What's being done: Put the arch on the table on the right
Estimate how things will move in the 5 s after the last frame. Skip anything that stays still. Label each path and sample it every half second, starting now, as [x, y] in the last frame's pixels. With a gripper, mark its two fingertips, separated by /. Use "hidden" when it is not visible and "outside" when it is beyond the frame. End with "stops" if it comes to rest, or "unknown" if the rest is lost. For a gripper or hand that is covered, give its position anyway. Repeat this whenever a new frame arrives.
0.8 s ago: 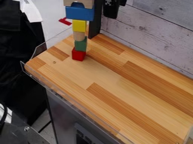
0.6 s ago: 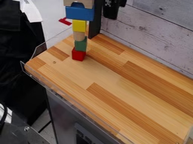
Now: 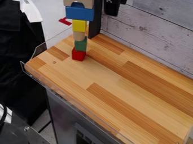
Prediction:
natural wooden arch block: [79, 1] [79, 1] [79, 1] [79, 1] [79, 1] [79, 1] [79, 1] [79, 1] [90, 8] [103, 18] [116, 27]
black robot gripper: [111, 15]/[123, 4] outside outside outside outside outside outside [79, 5]/[82, 0] [89, 14]/[93, 8] [102, 25]/[106, 18] [115, 36]/[120, 28]

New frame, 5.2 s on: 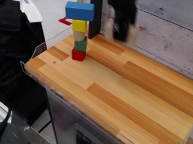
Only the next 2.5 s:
natural wooden arch block: [121, 31] [122, 46] [123, 60] [123, 72] [122, 75] [122, 75]
black robot gripper: [120, 40]/[125, 32] [120, 54]/[126, 46] [120, 68]/[126, 60] [120, 80]/[127, 71] [119, 82]/[129, 69] [123, 54]/[137, 41]

